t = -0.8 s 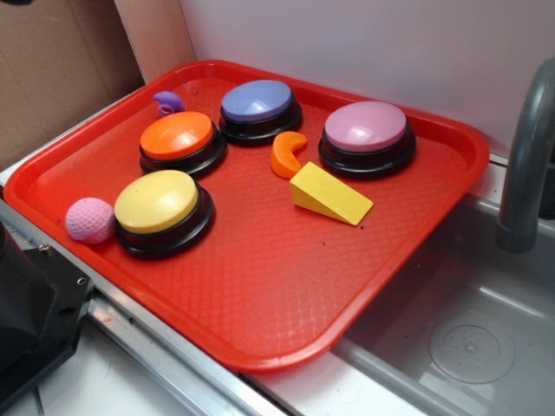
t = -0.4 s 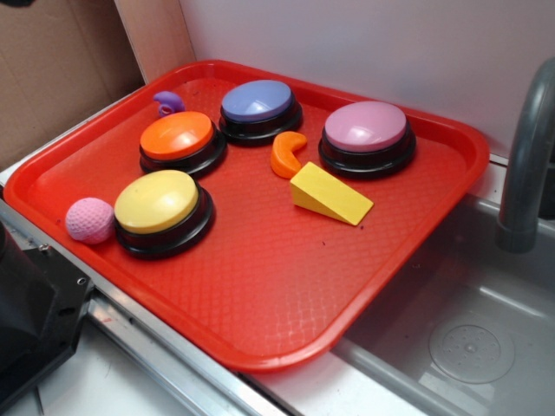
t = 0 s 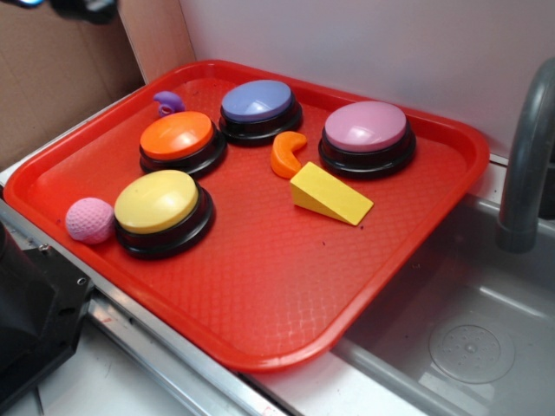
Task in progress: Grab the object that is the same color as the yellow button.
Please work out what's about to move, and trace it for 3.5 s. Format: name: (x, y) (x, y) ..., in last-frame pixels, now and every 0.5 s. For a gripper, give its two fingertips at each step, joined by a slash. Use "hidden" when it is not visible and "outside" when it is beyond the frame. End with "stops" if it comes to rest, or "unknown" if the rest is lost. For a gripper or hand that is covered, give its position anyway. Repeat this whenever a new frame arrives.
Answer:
yellow wedge block: (328, 194) (328, 194) (328, 194) (331, 194) (336, 195) (340, 195) (341, 197) (310, 182)
robot's right gripper: (34, 13)/(90, 26) (169, 67)/(244, 72) (248, 125)/(329, 109) (287, 189)/(358, 160) (302, 211)/(369, 187) (310, 206)/(376, 187) (311, 205)/(366, 193) (270, 180)/(330, 178)

